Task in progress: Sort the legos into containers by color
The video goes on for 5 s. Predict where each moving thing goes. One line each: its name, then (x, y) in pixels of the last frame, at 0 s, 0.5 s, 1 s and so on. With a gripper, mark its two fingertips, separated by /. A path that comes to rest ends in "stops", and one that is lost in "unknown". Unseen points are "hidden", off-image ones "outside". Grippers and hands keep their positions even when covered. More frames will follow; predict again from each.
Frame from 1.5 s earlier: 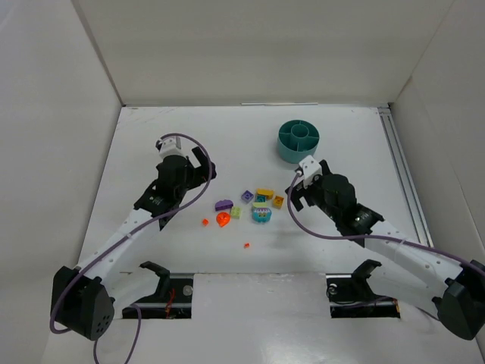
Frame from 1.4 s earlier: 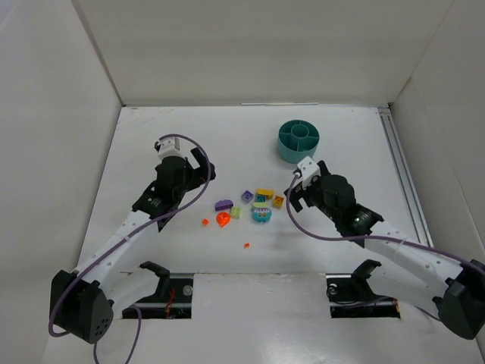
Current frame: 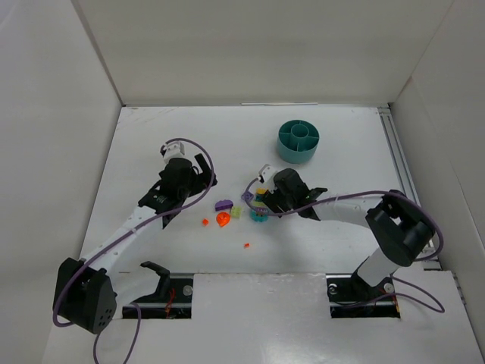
robot's left gripper: (190, 183)/(214, 174) (189, 186)/(214, 177) (191, 187)/(215, 177) (192, 187)/(216, 178) (194, 185)/(218, 177) (203, 173)/(228, 168) (221, 173)/(246, 172) (239, 177)/(264, 181) (247, 181)/(271, 188) (249, 179)/(269, 192) (258, 181)/(273, 197)
robot's right gripper: (274, 206)/(286, 191) (270, 200)/(281, 188) (272, 203)/(283, 190) (280, 205)/(285, 199) (286, 194)/(292, 187) (305, 141)/(312, 135) (306, 144)/(312, 138) (301, 148)/(314, 137) (316, 143)/(333, 132) (322, 158)/(338, 146) (321, 159)/(337, 147)

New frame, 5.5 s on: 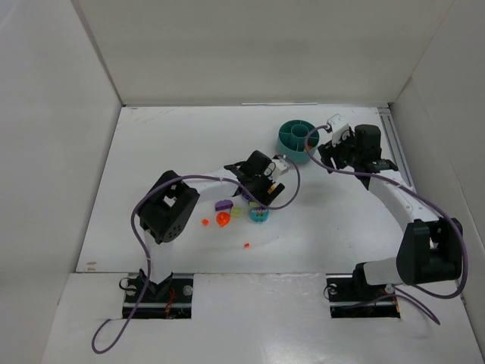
long yellow brick: (268, 190) hidden hidden (299, 153) (286, 188) (276, 221) (276, 221) hidden hidden (301, 148) hidden
robot's left gripper: (256, 187)/(270, 202) (264, 186)/(271, 194) (271, 167)/(277, 171) (295, 120)/(305, 121) (306, 129)/(317, 130) (261, 134)/(284, 132) (231, 165)/(258, 163) (222, 174)/(248, 171) (222, 174)/(248, 171) (215, 170)/(240, 165) (217, 169)/(242, 164)
robot's right gripper: (322, 159)/(337, 148) (322, 159)/(338, 148) (344, 159)/(364, 152) (351, 162)/(372, 157) (358, 165)/(380, 163) (315, 178)/(332, 165) (269, 218)/(279, 200) (268, 224)/(282, 210) (274, 220)/(280, 214) (303, 157)/(309, 150) (299, 140)/(302, 131)

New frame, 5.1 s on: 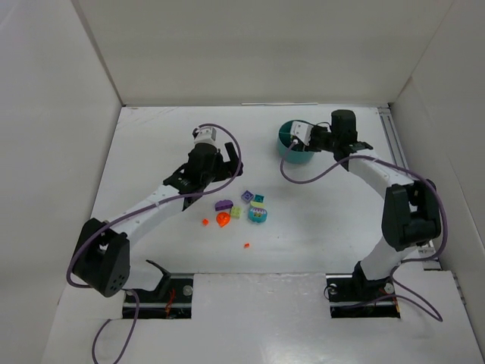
robot's left gripper: (217, 168)/(242, 163) (216, 168)/(241, 164) (216, 169)/(241, 165) (208, 183)/(233, 179) (210, 205)/(235, 202) (221, 205)/(242, 204) (220, 206)/(237, 205) (224, 200)/(235, 199) (225, 197)/(230, 197) (235, 168)/(241, 167) (271, 116)/(276, 115)
robot's right gripper: (299, 140)/(301, 131) (303, 144)/(306, 131) (303, 144)/(307, 130) (277, 178)/(284, 158) (279, 195)/(285, 175) (282, 195)/(288, 175) (283, 194)/(290, 174) (284, 193)/(291, 173) (283, 194)/(290, 175) (315, 170)/(331, 156) (363, 162)/(388, 157)

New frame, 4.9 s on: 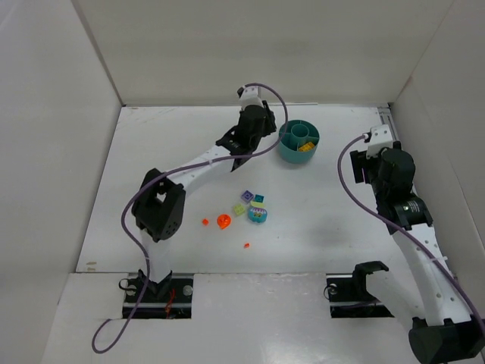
robot's left gripper: (267, 118)/(272, 117) (286, 124)/(292, 124) (285, 127)/(290, 127) (282, 130)/(297, 129) (224, 135)/(251, 128) (182, 200)/(206, 187) (183, 203)/(206, 190) (183, 202)/(207, 189) (183, 202)/(207, 189) (184, 201)/(208, 188) (186, 193)/(211, 180)
robot's right gripper: (361, 162)/(386, 157) (367, 164)/(392, 160) (367, 164)/(392, 159) (367, 164)/(392, 159) (312, 175)/(328, 159) (250, 194)/(256, 176) (244, 195)/(250, 178) (241, 198)/(247, 183) (241, 193)/(243, 189) (263, 157)/(266, 152) (290, 129)/(294, 124)

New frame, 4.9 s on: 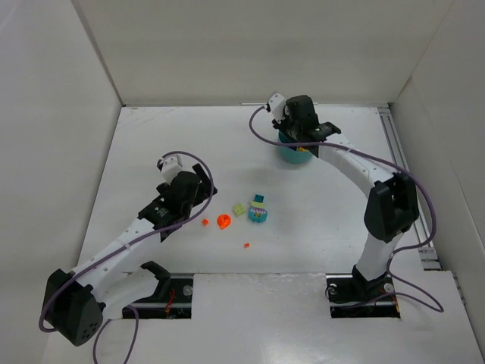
round orange piece: (224, 221) (224, 221) (224, 221) (224, 221) (224, 221) (224, 221) hidden hidden hidden hidden (280, 127)
robot's left gripper: (186, 194)/(211, 182) (185, 190)/(209, 178) (185, 188)/(209, 176) (187, 188)/(212, 177) (212, 198)/(236, 196) (215, 218)/(237, 217) (222, 220)/(235, 220) (226, 219)/(235, 219) (228, 219)/(232, 219) (232, 206)/(236, 206) (261, 135)/(265, 135)
robot's right gripper: (290, 131)/(294, 127) (291, 135)/(295, 131) (286, 140)/(295, 130) (280, 146)/(296, 127) (299, 172)/(317, 152) (299, 180)/(317, 160) (299, 180)/(316, 161) (300, 180)/(317, 161) (301, 181)/(317, 162) (307, 176)/(325, 158) (341, 163)/(367, 151)

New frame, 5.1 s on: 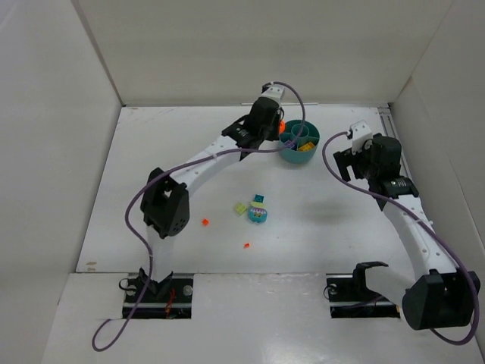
round orange piece: (280, 127) (291, 110) (292, 118) (289, 131) hidden (289, 131) stops
robot's left gripper: (273, 127)/(277, 128) (284, 108)/(287, 109) (288, 115)/(291, 116) (286, 118)/(295, 119) (262, 125)/(286, 129) (202, 198)/(224, 190) (196, 225)/(210, 218) (203, 222)/(210, 219) (207, 219)/(210, 218) (240, 155)/(244, 154) (281, 122)/(284, 121)
robot's right gripper: (342, 165)/(368, 154) (344, 166)/(370, 154) (344, 167)/(369, 156) (343, 167)/(368, 156) (341, 168)/(366, 155) (326, 170)/(350, 154) (325, 173)/(347, 157) (325, 173)/(347, 157) (325, 172)/(348, 156) (329, 169)/(353, 154) (343, 166)/(369, 155)

